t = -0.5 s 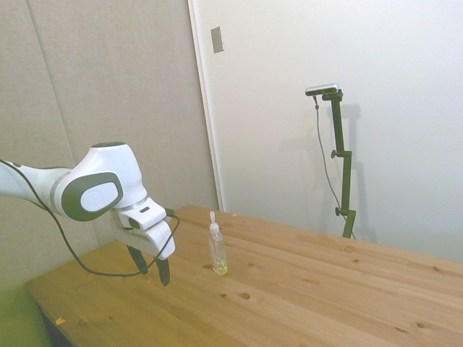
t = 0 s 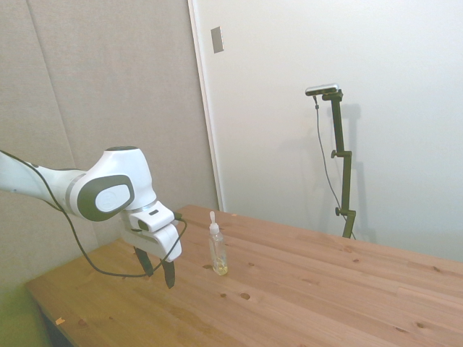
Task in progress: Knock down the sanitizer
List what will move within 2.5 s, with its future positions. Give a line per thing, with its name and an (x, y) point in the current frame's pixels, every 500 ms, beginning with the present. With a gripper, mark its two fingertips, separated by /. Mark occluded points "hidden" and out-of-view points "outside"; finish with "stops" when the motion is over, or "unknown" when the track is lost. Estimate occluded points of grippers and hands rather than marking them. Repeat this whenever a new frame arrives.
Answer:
clear sanitizer bottle: (218, 249) (218, 249) (218, 249) (220, 249) (231, 250) (243, 252)
robot gripper: (150, 275)/(171, 288) (170, 268)/(184, 276) (189, 260)/(198, 264) (203, 254)/(206, 256) (192, 256)/(196, 259) (181, 259)/(186, 261)

